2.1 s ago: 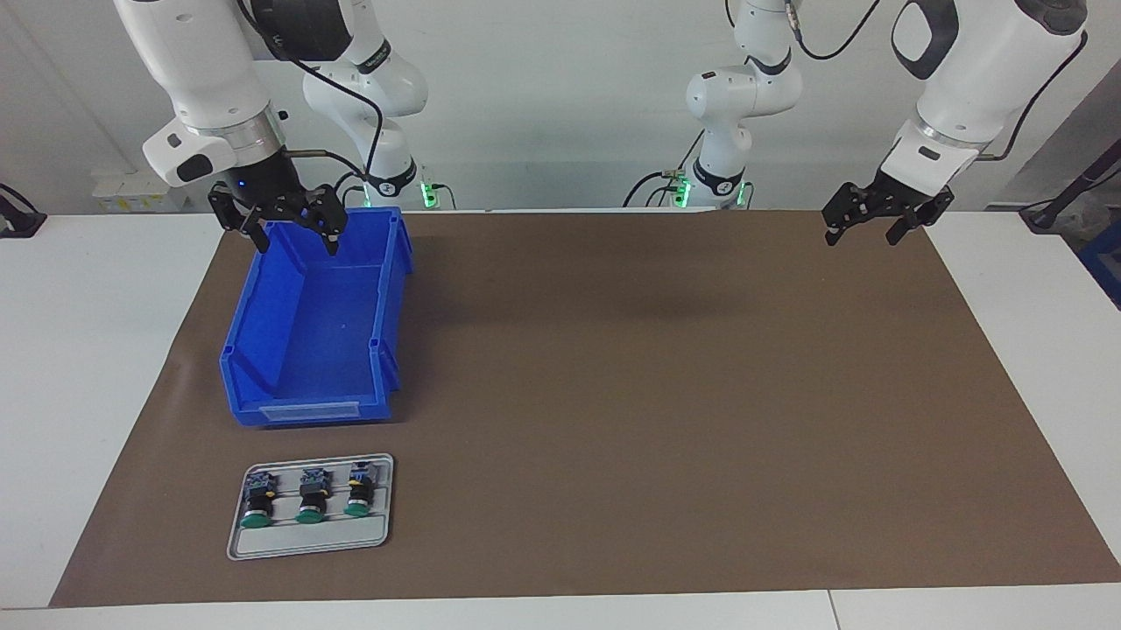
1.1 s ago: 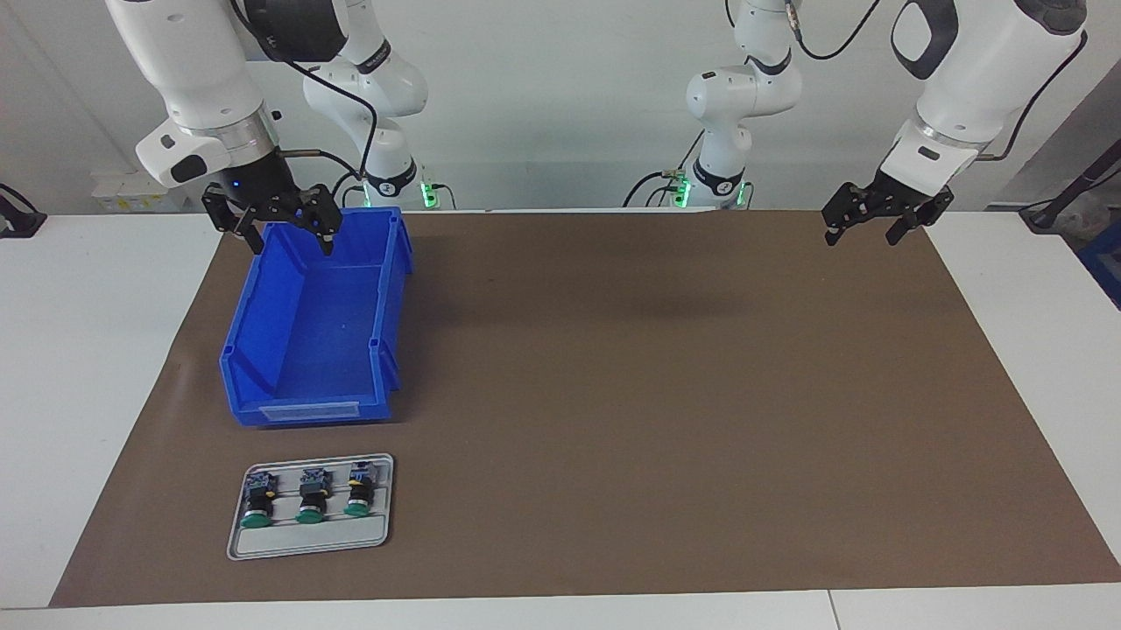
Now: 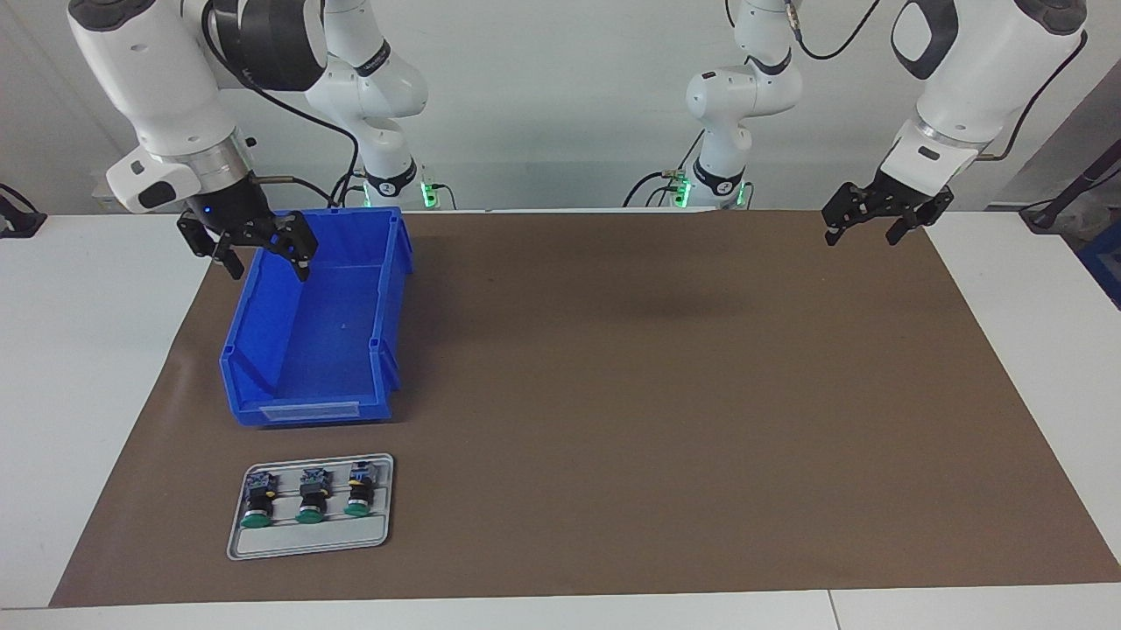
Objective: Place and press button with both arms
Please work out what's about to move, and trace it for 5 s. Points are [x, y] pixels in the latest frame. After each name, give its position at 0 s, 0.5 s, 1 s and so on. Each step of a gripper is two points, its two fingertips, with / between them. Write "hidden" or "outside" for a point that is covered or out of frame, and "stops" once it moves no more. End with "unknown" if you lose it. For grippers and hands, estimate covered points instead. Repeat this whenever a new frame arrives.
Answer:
green push button: [314, 495] [314, 495] [314, 495] [314, 495] [314, 495] [313, 495] [303, 494] [288, 470] [311, 415] [375, 360] [468, 323]
robot's right gripper: [241, 272]/[303, 275] [236, 363]/[298, 362] [242, 444]/[301, 441] [261, 485]/[317, 479] [272, 496]/[325, 490] [290, 496]/[338, 489] [300, 496]/[325, 492] [279, 468]/[306, 466] [290, 404]/[318, 404] [345, 340]/[372, 340] [477, 310]/[501, 313]

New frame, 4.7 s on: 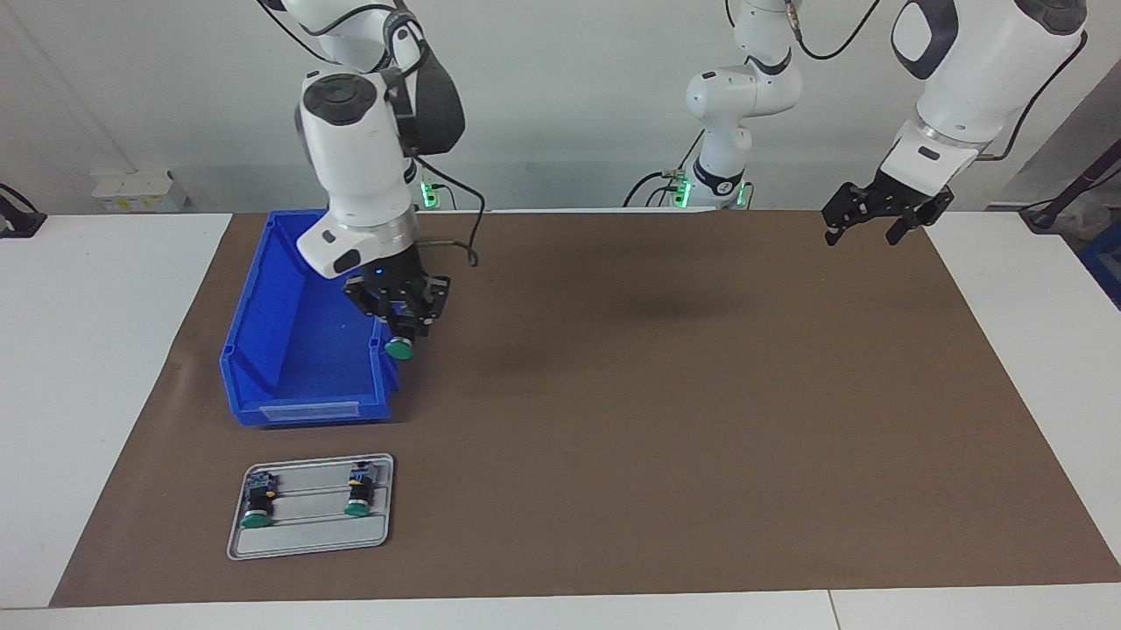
green push button: [403, 336] [519, 312] [574, 321] [599, 337] [616, 349] [613, 354] stops
robot's left gripper: [834, 239]/[892, 238] [834, 239]/[892, 238] [834, 239]/[892, 238] [834, 239]/[892, 238] [834, 239]/[892, 238] [834, 239]/[892, 238] [834, 239]/[892, 238] [831, 239]/[888, 238] [811, 238]/[870, 240] [739, 241]/[796, 267] [677, 254]/[716, 293]
robot's right gripper: [395, 331]/[422, 331] [521, 303]/[544, 309] [576, 316]/[590, 330] [606, 337]/[613, 353] [619, 346]/[625, 362] [610, 353]/[615, 369] [607, 344]/[617, 374] [583, 334]/[600, 370] [489, 312]/[520, 344] [373, 293]/[415, 316] [290, 276]/[343, 288]

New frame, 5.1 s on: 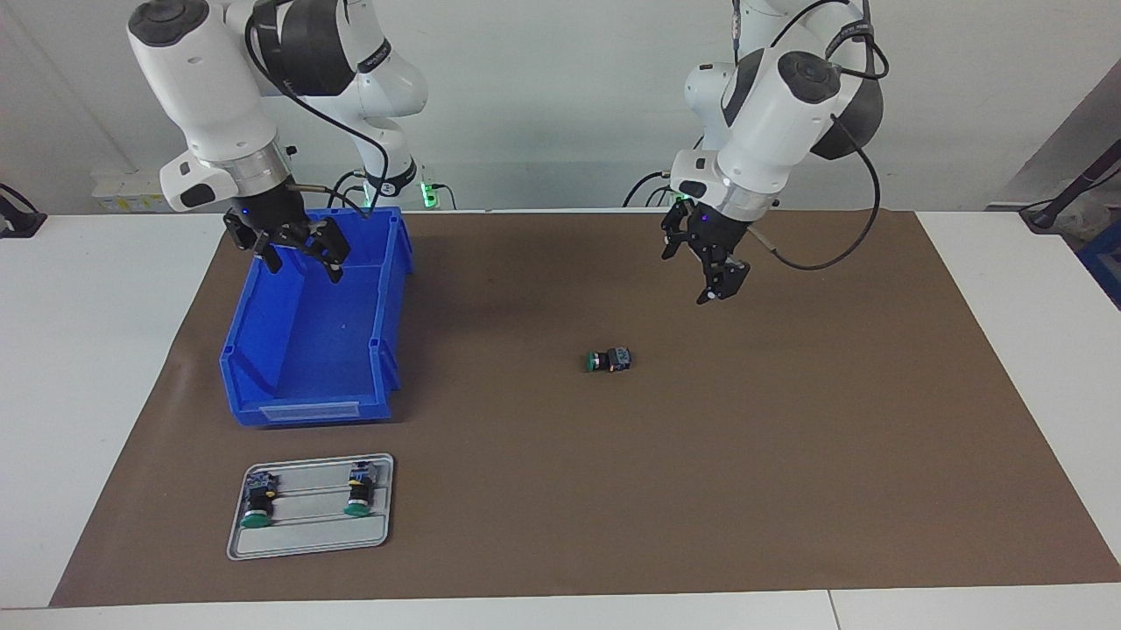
robot's left gripper: [670, 259]/[703, 300] [644, 280]/[667, 322] [622, 297]/[638, 338] [600, 325]/[615, 364] [588, 329]/[605, 367] [584, 338]/[600, 375] [583, 344]/[599, 380] [587, 355]/[596, 376] [599, 369]/[601, 374] [606, 375]/[608, 378] [615, 380]/[617, 383]
robot's right gripper: [280, 269]/[336, 278] [261, 247]/[324, 248] [266, 252]/[329, 251] stops

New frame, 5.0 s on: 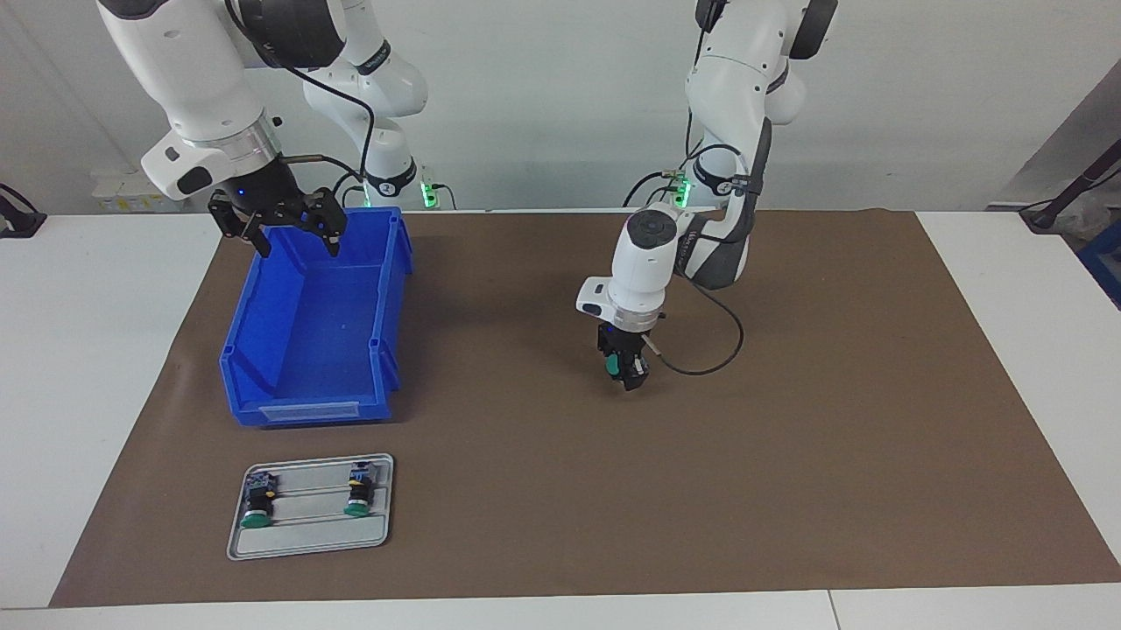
green push button: [624, 364] [636, 369] [642, 364] [648, 360] stops
robot's left gripper: [613, 378]/[615, 382] [626, 384]/[629, 387] [629, 379]/[632, 383] [631, 368]/[634, 372] [635, 365]/[637, 369] [635, 364]/[637, 368] [631, 354]/[643, 376] [631, 344]/[651, 379] [648, 325]/[674, 364] [702, 312]/[734, 354] [778, 277]/[818, 314]

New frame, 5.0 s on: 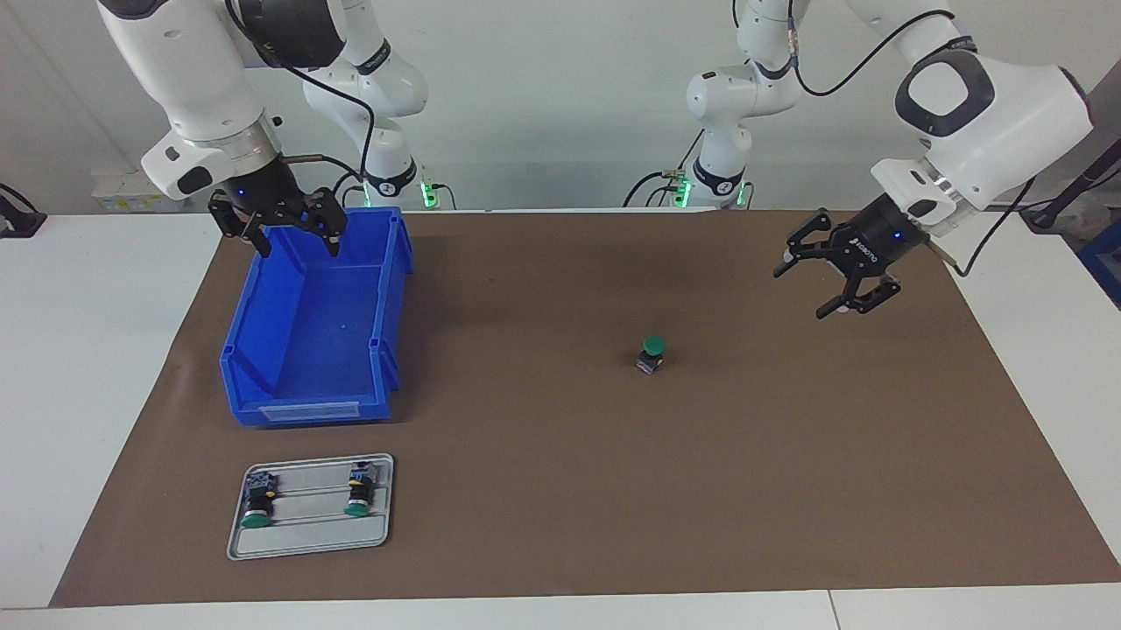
robot's left gripper: [781, 274]/[822, 311] [782, 244]/[835, 263] [796, 239]/[852, 243] [785, 239]/[845, 238] [790, 256]/[852, 256] [795, 260]/[856, 259] [752, 277]/[783, 276] [683, 318]/[683, 318] [672, 337]/[673, 337] [660, 346]/[660, 346] [655, 348]/[655, 348]

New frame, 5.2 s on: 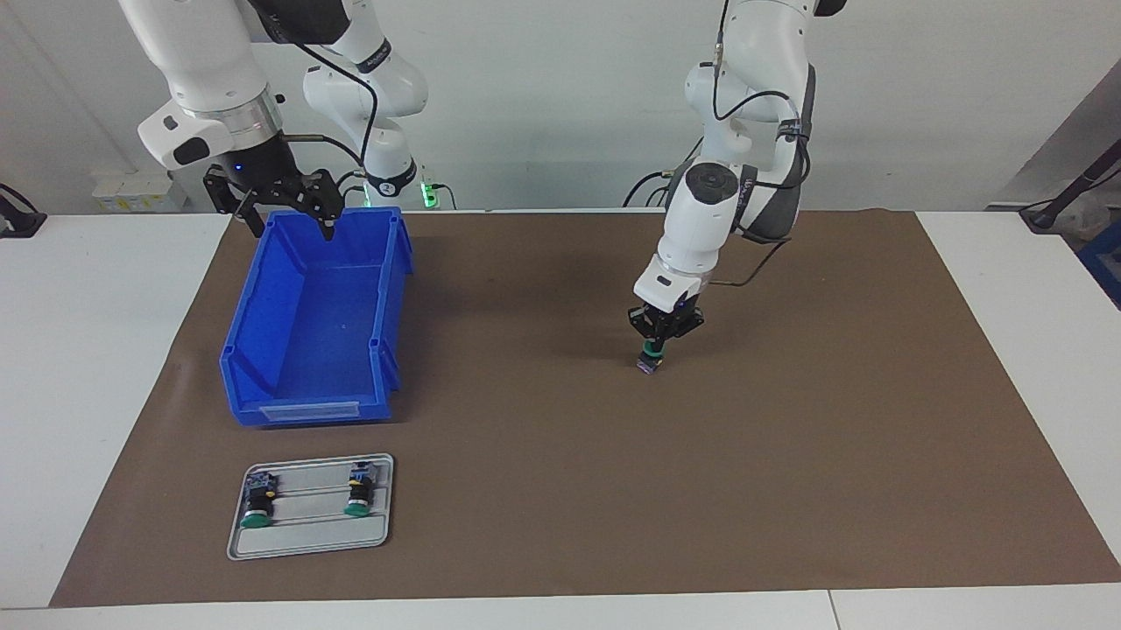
robot's left gripper: [655, 349]/[655, 349] [665, 339]/[666, 339] [747, 302]/[748, 302] [810, 267]/[822, 266] [793, 251]/[849, 248] stops
robot's right gripper: [262, 232]/[327, 235] [262, 232]/[327, 235] [263, 231]/[328, 234] [265, 219]/[329, 222] [276, 208]/[340, 213] [380, 230]/[439, 240] [474, 248]/[527, 263] [557, 284]/[605, 303] [601, 315]/[645, 333] [621, 339]/[666, 353] [628, 346]/[668, 358]

